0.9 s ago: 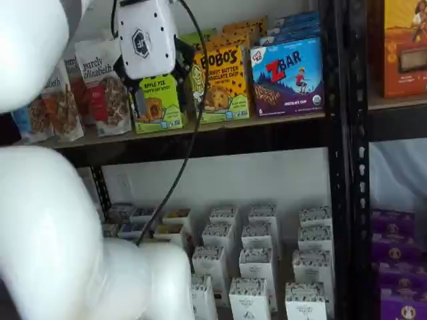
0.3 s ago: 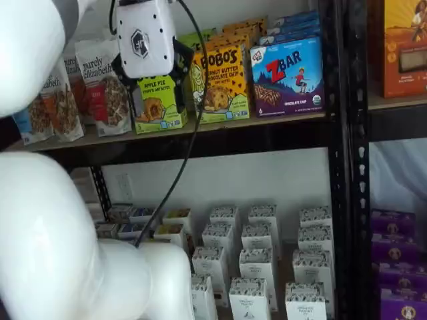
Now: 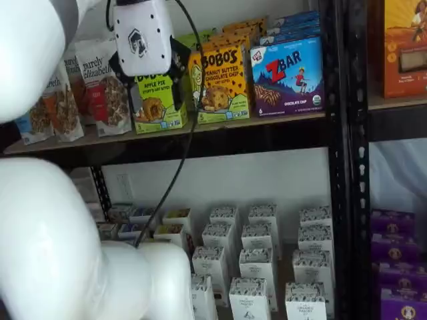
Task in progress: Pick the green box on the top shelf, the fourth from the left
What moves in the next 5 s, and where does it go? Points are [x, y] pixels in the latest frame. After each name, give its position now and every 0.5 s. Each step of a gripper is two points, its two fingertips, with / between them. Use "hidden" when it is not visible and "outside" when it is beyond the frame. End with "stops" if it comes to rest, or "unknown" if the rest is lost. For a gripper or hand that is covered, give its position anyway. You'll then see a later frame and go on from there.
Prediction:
white gripper with black fingers: [135, 115]/[177, 110] [131, 111]/[171, 106] [125, 109]/[165, 103] [120, 104]/[158, 98] [115, 100]/[153, 94] [113, 99]/[151, 93] [113, 99]/[149, 92] [114, 98]/[151, 91] stops

